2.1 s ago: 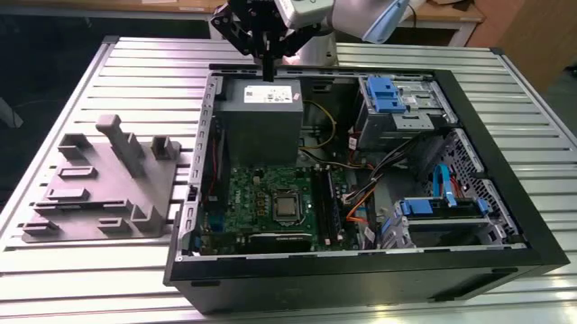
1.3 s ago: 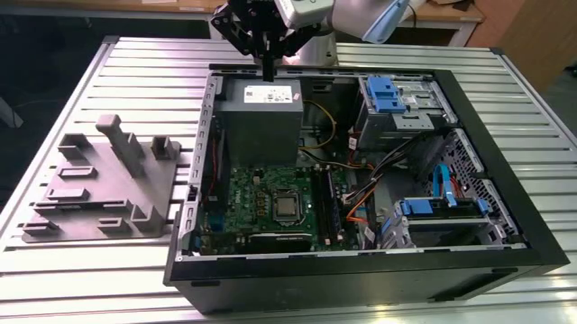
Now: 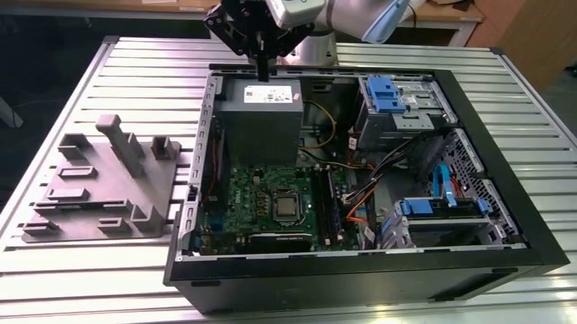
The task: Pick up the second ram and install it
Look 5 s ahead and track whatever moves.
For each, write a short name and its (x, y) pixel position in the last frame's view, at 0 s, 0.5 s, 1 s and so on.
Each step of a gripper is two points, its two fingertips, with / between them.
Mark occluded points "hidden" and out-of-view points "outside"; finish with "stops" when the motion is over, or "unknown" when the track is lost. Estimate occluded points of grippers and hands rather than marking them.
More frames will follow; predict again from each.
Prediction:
gripper: (264, 79)/(264, 79) (261, 80)/(261, 80) (253, 80)/(253, 80) (245, 80)/(245, 80) (237, 81)/(237, 81) (230, 81)/(230, 81) (227, 81)/(227, 81) (222, 81)/(222, 81) (217, 82)/(217, 82) (210, 82)/(210, 82) (205, 82)/(205, 82)

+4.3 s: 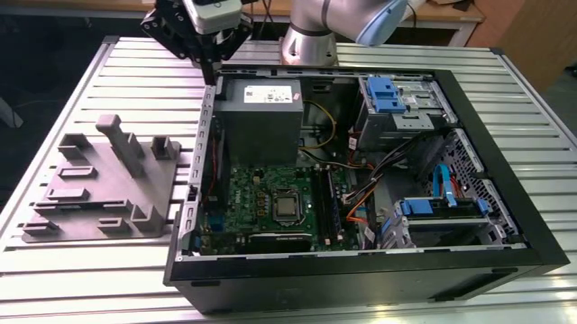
gripper: (213, 82)/(213, 82) (207, 82)/(207, 82) (201, 83)/(201, 83) (197, 83)/(196, 83) (191, 84)/(191, 83) (185, 84)/(184, 84) (178, 84)/(178, 84) (172, 85)/(172, 85) (165, 85)/(165, 85) (159, 85)/(159, 85) (152, 86)/(152, 86)

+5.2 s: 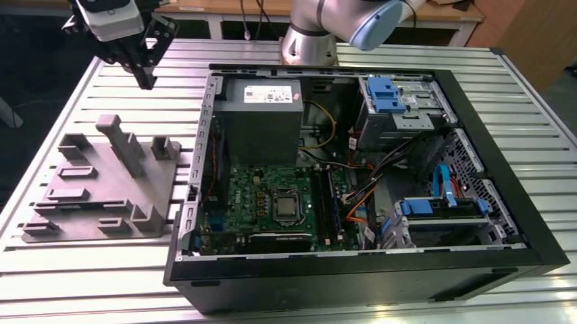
gripper: (150, 86)/(149, 86) (143, 87)/(143, 87) (137, 87)/(137, 87) (131, 88)/(131, 88) (124, 89)/(124, 89) (118, 89)/(118, 89) (111, 89)/(111, 89) (106, 90)/(106, 90) (102, 91)/(102, 91) (99, 93)/(99, 93) (95, 96)/(94, 96)

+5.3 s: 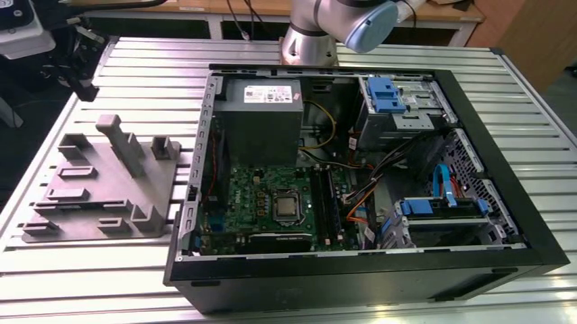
gripper: (92, 97)/(92, 97) (89, 101)/(89, 101) (87, 103)/(87, 103) (84, 106)/(84, 106) (82, 108)/(81, 108) (79, 111)/(78, 111) (76, 116)/(76, 116) (75, 121)/(75, 121) (73, 125)/(73, 125) (71, 130)/(70, 130) (68, 135)/(68, 135)

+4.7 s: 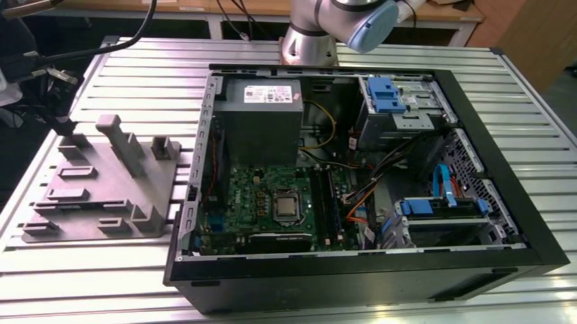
gripper: (70, 132)/(69, 132) (67, 137)/(67, 137) (64, 142)/(64, 142) (62, 146)/(62, 146) (61, 151)/(61, 151) (60, 155)/(60, 155) (59, 159)/(59, 159) (59, 162)/(59, 162) stops

